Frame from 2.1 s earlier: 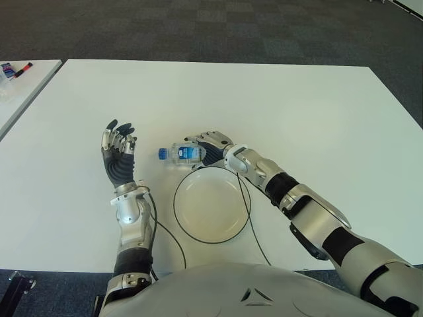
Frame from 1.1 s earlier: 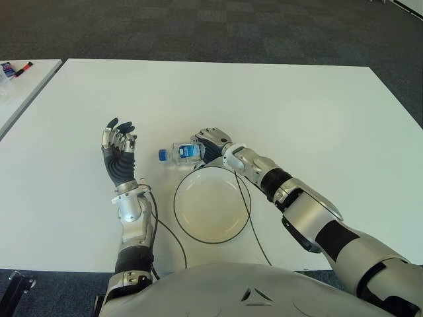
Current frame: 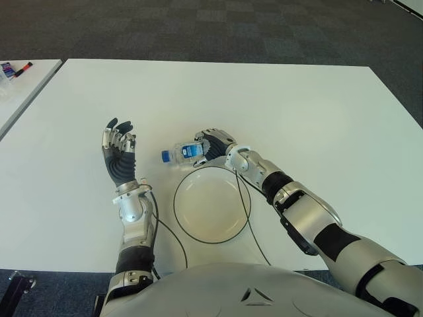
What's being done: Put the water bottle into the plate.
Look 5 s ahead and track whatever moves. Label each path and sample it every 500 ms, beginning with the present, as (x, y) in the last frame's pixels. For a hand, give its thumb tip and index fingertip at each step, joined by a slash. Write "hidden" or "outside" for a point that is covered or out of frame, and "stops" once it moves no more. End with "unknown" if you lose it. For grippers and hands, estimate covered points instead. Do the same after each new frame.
clear water bottle with blue cap: (186, 153) (188, 153) (190, 153) (190, 153) (190, 153) (190, 153) (190, 153) (192, 151) (198, 138) stops
right robot hand: (194, 166)/(196, 141) (196, 166)/(197, 141) (197, 165)/(198, 141) (198, 166)/(199, 141) (198, 166)/(199, 141) (198, 166)/(200, 141) (198, 166)/(200, 141) (197, 163)/(199, 139) (196, 147)/(199, 122) stops

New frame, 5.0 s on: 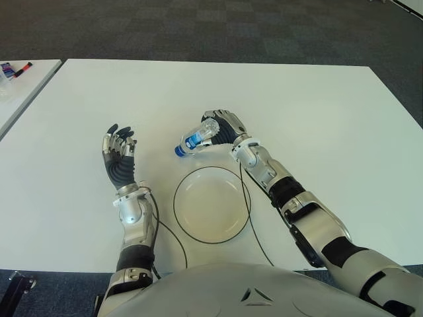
clear water bottle with blue cap: (198, 137) (198, 140) (198, 145) stops
right robot hand: (196, 147)/(202, 122) (196, 144)/(202, 121) (195, 140)/(202, 119) (193, 127)/(200, 103) (193, 127)/(200, 102) (193, 126)/(200, 102) (196, 131)/(202, 105) (196, 133)/(199, 103) (194, 134)/(197, 94) (195, 138)/(196, 101) (195, 142)/(194, 107)

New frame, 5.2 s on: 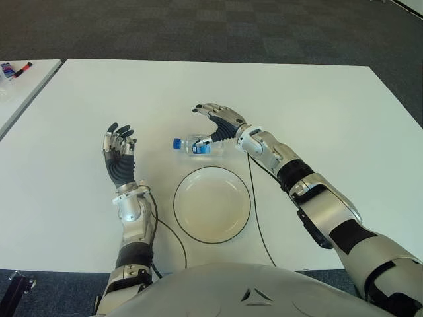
left robot hand: (135, 141)/(116, 124) (136, 140)/(118, 123) (138, 140)/(120, 122) (139, 140)/(121, 122) (141, 140)/(123, 121) (141, 139)/(124, 121) (140, 139)/(122, 120) (139, 137)/(121, 119) stops
right robot hand: (196, 144)/(192, 110) (196, 148)/(191, 114) (195, 152)/(189, 120) (194, 155)/(189, 125) (195, 158)/(190, 128) (195, 159)/(190, 129) (195, 160)/(189, 130) (197, 161)/(190, 131) (200, 161)/(193, 132) stops

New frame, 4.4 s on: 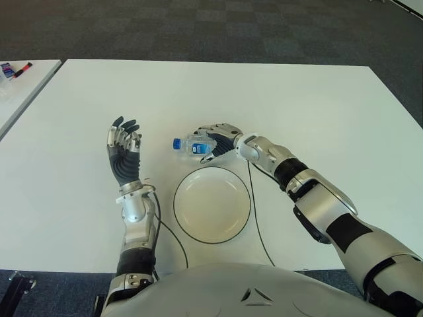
right robot hand: (201, 162)/(194, 133) (201, 162)/(194, 133) (201, 162)/(194, 132) (201, 162)/(194, 132) (200, 162)/(194, 134) (200, 163)/(196, 136) (201, 164)/(198, 138) stops

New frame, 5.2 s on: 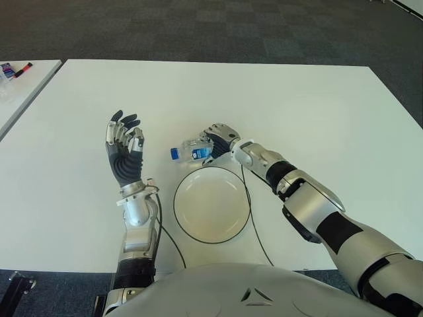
clear water bottle with blue cap: (196, 149) (196, 149) (196, 139) (196, 124) (193, 107) (193, 109) (205, 113) (212, 125) (219, 139) (225, 153) (225, 168)
right robot hand: (203, 164)/(201, 139) (203, 164)/(201, 139) (203, 154)/(203, 128) (202, 141)/(204, 114) (198, 127)/(205, 98) (199, 129)/(205, 99) (209, 136)/(213, 99) (216, 147)/(218, 109) (222, 160)/(223, 122) (228, 172)/(228, 135) (229, 188)/(229, 153)

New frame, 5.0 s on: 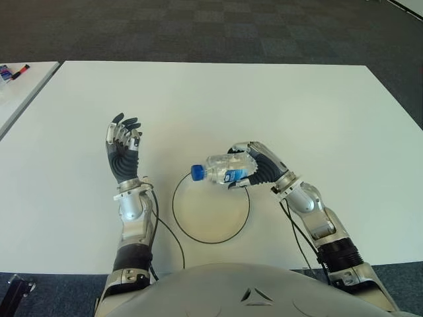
clear water bottle with blue cap: (225, 168) (224, 177) (225, 177) (223, 176) (222, 176) (217, 178) (213, 181) (209, 184) (209, 183) (209, 181) (210, 178)
white plate with dark rim: (212, 205) (212, 205) (212, 205) (211, 206) (211, 206) (206, 210) (203, 214) (200, 217) (200, 218) (201, 220) (201, 222)
left robot hand: (137, 131)/(123, 114) (137, 129)/(124, 112) (139, 128)/(126, 111) (141, 128)/(128, 110) (143, 128)/(130, 110) (145, 127)/(133, 109) (146, 127)/(134, 109) stops
right robot hand: (229, 188)/(229, 153) (227, 194)/(227, 162) (228, 194)/(227, 162) (227, 193)/(227, 162) (226, 193)/(226, 162) (221, 195)/(221, 164) (218, 198)/(216, 166) (216, 200)/(212, 168) (215, 200)/(212, 168) (215, 197)/(212, 166) (215, 195)/(213, 164)

